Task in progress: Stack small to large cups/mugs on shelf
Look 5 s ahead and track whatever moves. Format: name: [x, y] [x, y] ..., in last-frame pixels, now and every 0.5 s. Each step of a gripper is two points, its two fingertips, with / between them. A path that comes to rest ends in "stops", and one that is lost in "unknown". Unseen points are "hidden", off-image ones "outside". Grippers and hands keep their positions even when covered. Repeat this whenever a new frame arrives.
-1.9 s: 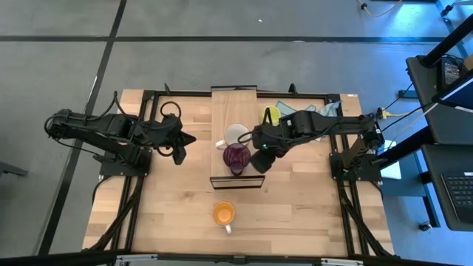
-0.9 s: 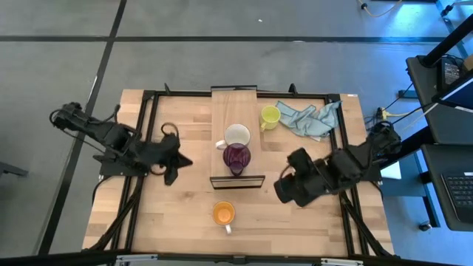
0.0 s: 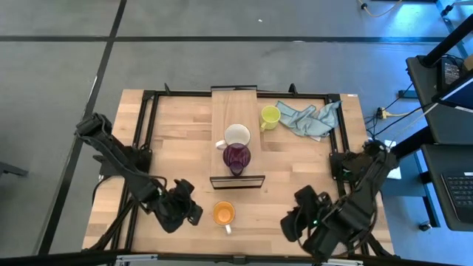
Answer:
orange mug with white handle: [224, 214] [224, 214] [224, 214] [224, 214] [224, 214] [224, 214] [226, 218] [231, 220] [244, 221] [249, 223] [253, 225]
robot's left gripper: [200, 208]/[201, 209] [188, 202]/[189, 203] [173, 190]/[173, 190] [171, 187]/[171, 187] [171, 187]/[171, 187] [171, 187]/[171, 187] [171, 187]/[171, 187] [171, 187]/[172, 187] [171, 187]/[172, 188] [172, 190]/[173, 190] [174, 195]/[175, 196]
robot's right gripper: [288, 215]/[294, 211] [262, 222]/[268, 220] [238, 218]/[244, 217] [234, 218]/[240, 216] [232, 219]/[238, 218] [231, 219]/[236, 218] [234, 218]/[238, 217] [236, 219]/[237, 218] [261, 218]/[262, 218] [279, 231]/[280, 231] [271, 224]/[272, 224]

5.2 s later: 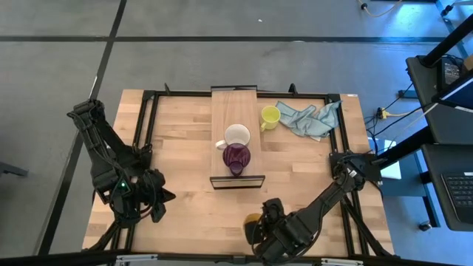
orange mug with white handle: [255, 225] [235, 226] [221, 221] [220, 219] [220, 218] [220, 217] [221, 215] stops
robot's left gripper: [175, 197]/[175, 197] [176, 195]/[177, 196] [176, 195]/[176, 195] [176, 195]/[176, 195] [176, 195]/[176, 195] [176, 195]/[176, 195] [176, 197]/[176, 198] [177, 198]/[177, 198] [183, 202]/[183, 203] [201, 198]/[201, 198] [206, 205]/[208, 207]
robot's right gripper: [265, 225]/[266, 224] [247, 221]/[247, 221] [228, 215]/[228, 215] [227, 214]/[228, 213] [226, 213]/[227, 212] [225, 214]/[227, 212] [224, 212]/[226, 210] [228, 206]/[230, 204] [226, 201]/[228, 199] [242, 202]/[244, 200] [260, 212]/[263, 210]

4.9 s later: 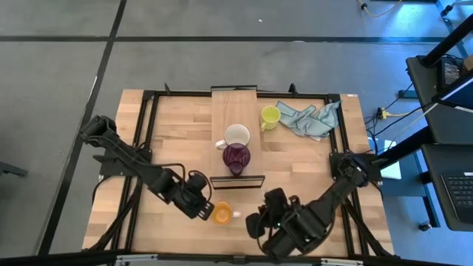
orange mug with white handle: [223, 213] [223, 213] [221, 212] [219, 212] [217, 211] [217, 210] [216, 211] [193, 198] [180, 178] [176, 170] [172, 164]
robot's left gripper: [204, 204]/[206, 205] [211, 206]/[213, 207] [209, 210]/[211, 212] [211, 206]/[213, 207] [206, 203]/[208, 204] [207, 203]/[209, 204] [208, 203]/[208, 203] [187, 193]/[187, 193] [172, 171]/[172, 171] [173, 165]/[173, 165] [165, 154]/[165, 154]
robot's right gripper: [259, 209]/[262, 208] [266, 222]/[269, 220] [268, 224]/[271, 223] [268, 224]/[270, 223] [268, 224]/[270, 223] [265, 221]/[268, 219] stops

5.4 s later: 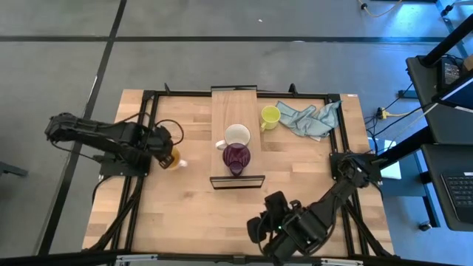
orange mug with white handle: [170, 159] [172, 156] [174, 153] [176, 150] [177, 148] [177, 146] [177, 144] [176, 143] [176, 143] hidden hidden
robot's left gripper: [165, 151]/[165, 151] [171, 143]/[171, 143] [175, 142]/[175, 142] [175, 141]/[176, 142] [176, 136]/[177, 137] [174, 137]/[174, 138] [173, 134]/[175, 137] [170, 126]/[173, 130] [186, 141]/[187, 142] [192, 148]/[192, 148] [192, 148]/[192, 148]
robot's right gripper: [261, 215]/[264, 214] [250, 214]/[253, 213] [241, 208]/[244, 208] [241, 207]/[243, 206] [245, 207]/[248, 206] stops

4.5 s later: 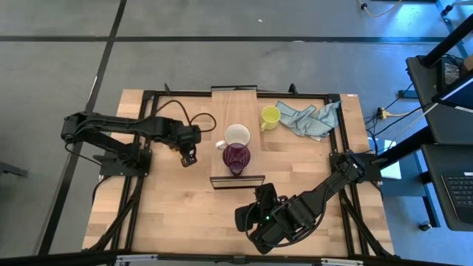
orange mug with white handle: hidden hidden hidden [178, 141] [176, 143] [177, 141] [180, 141] [184, 140] [188, 141] [190, 143] [191, 144]
robot's left gripper: [192, 148]/[192, 148] [192, 148]/[192, 148] [186, 156]/[186, 156] [176, 156]/[176, 156] [164, 149]/[164, 149] [158, 143]/[158, 143] [169, 139]/[169, 139] [176, 131]/[176, 131] [182, 129]/[183, 129] [191, 130]/[191, 130] [192, 125]/[192, 126]

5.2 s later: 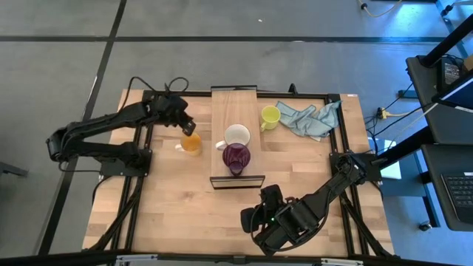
orange mug with white handle: [191, 144] [191, 144] [191, 144] [191, 144] [191, 144] [191, 145] [190, 145] [189, 143] [190, 132] [191, 121] [200, 109]
robot's left gripper: [193, 118]/[194, 119] [183, 129]/[185, 133] [176, 131]/[180, 132] [177, 136]/[182, 138] [179, 139]/[183, 141] [181, 140]/[185, 142] [181, 138]/[185, 140] [182, 142]/[183, 142] [186, 141]/[187, 141] [181, 121]/[181, 121] [197, 104]/[197, 104]
robot's right gripper: [256, 210]/[259, 209] [255, 210]/[259, 209] [254, 210]/[263, 207] [254, 209]/[263, 206] [254, 211]/[263, 208] [257, 216]/[265, 213] [258, 218]/[267, 215] [258, 217]/[267, 214] [259, 217]/[268, 214] [259, 216]/[268, 212] [258, 200]/[266, 196]

